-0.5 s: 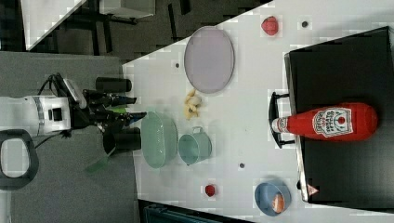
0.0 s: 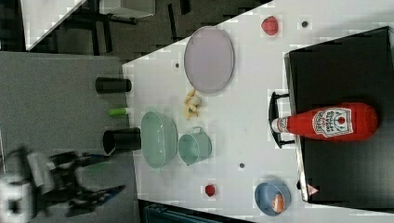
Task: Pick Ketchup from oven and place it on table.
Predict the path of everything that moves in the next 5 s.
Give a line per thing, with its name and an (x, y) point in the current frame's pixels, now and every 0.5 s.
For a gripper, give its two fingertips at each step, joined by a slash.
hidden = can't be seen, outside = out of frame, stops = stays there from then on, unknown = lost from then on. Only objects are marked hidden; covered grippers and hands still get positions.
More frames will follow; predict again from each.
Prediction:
red ketchup bottle: (329, 123) (329, 123) (329, 123) (329, 123) (329, 123) (332, 125) (334, 127) (327, 122) (219, 105) (131, 101) (166, 115)
black two-finger gripper: (111, 158)/(125, 187) (167, 144)/(180, 178) (222, 129)/(234, 169) (272, 118)/(282, 160) (313, 111)/(322, 151) (325, 111)/(332, 148) (331, 112)/(336, 147) (322, 107)/(330, 140) (213, 90)/(226, 124) (128, 87)/(142, 109) (164, 104)/(175, 123)

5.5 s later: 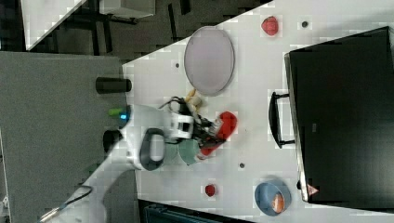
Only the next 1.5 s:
red ketchup bottle: (220, 132) (235, 130) stops
black two-finger gripper: (219, 123)/(226, 141) (227, 117)/(236, 136) (176, 115)/(189, 139) (117, 114)/(134, 142)

